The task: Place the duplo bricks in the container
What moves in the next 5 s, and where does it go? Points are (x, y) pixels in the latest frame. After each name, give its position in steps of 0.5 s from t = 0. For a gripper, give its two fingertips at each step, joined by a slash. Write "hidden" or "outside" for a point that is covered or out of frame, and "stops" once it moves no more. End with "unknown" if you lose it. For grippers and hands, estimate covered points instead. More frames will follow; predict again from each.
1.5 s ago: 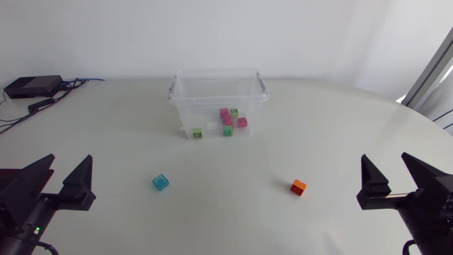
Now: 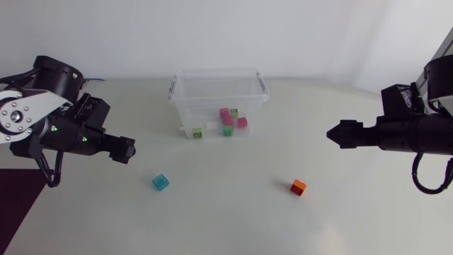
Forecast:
translucent blue duplo brick: (161, 182) hidden hidden hidden hidden (176, 37) (190, 48) (208, 72) (206, 114) stops
orange duplo brick: (298, 188) (298, 188) (298, 188) (298, 188) (299, 187) (305, 186) (309, 167) (307, 132) (292, 76) (251, 52) (231, 46)
robot's left gripper: (109, 148)/(137, 157) (140, 166)/(158, 184) (154, 176)/(167, 193) (163, 183)/(168, 190) (165, 139)/(171, 146) (175, 65)/(183, 69) (202, 38)/(210, 41) (207, 66)/(219, 70) (190, 52)/(214, 61) (128, 47)/(159, 58) (67, 76)/(105, 89)
robot's right gripper: (323, 138)/(353, 138) (314, 160)/(338, 151) (301, 175)/(320, 161) (294, 190)/(310, 171) (292, 196)/(302, 183) (306, 205)/(309, 200) (307, 178)/(312, 171) (311, 151)/(316, 145) (290, 93)/(296, 87) (252, 67)/(258, 63) (232, 59)/(238, 56)

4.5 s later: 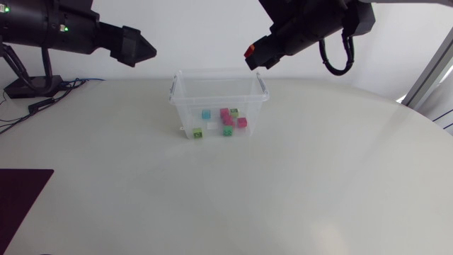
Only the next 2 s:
orange duplo brick: (251, 52) (231, 46) hidden (195, 122) (195, 122)
robot's left gripper: (128, 47)/(159, 58) (67, 76)/(105, 89) (16, 98)/(63, 114) (5, 121)/(57, 137) (5, 126)/(57, 139)
robot's right gripper: (252, 67)/(258, 63) (232, 59)/(238, 56) (216, 78)/(224, 74) (228, 58)/(256, 45) (312, 58)/(354, 44)

